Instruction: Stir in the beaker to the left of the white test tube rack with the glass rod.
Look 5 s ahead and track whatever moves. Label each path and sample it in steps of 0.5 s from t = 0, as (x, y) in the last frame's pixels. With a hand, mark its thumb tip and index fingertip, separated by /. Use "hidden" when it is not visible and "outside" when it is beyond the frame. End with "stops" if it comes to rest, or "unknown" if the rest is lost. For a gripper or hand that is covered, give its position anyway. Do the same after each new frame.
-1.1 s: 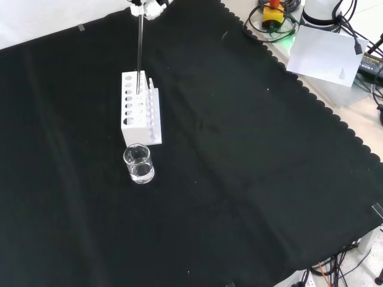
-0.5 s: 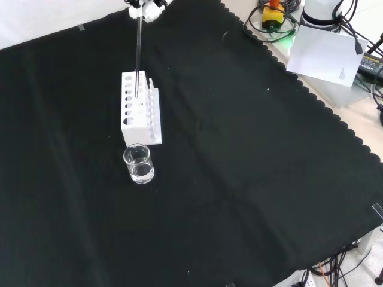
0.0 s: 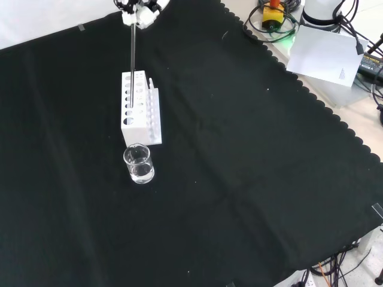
glass rod: (133, 61) (135, 85) (136, 105) (131, 118) (128, 127) (131, 135) (133, 133) (140, 142) (129, 141) (132, 135) (137, 135)
white robot hand: (138, 22)/(131, 21) (139, 45)/(133, 46) (139, 66)/(133, 67) (132, 79)/(126, 82) (128, 91)/(123, 94) (130, 101)/(125, 105) (133, 99)/(128, 102) (141, 108)/(135, 112) (128, 109)/(123, 113) (130, 100)/(125, 104) (138, 102)/(132, 105)

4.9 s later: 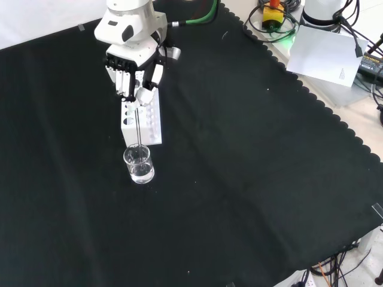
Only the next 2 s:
glass rod: (139, 135) (132, 137) (131, 139) (135, 143) (138, 145)
white robot hand: (139, 101)/(133, 105) (132, 104)/(127, 107) (132, 106)/(127, 110) (136, 107)/(130, 112) (139, 109)/(133, 114)

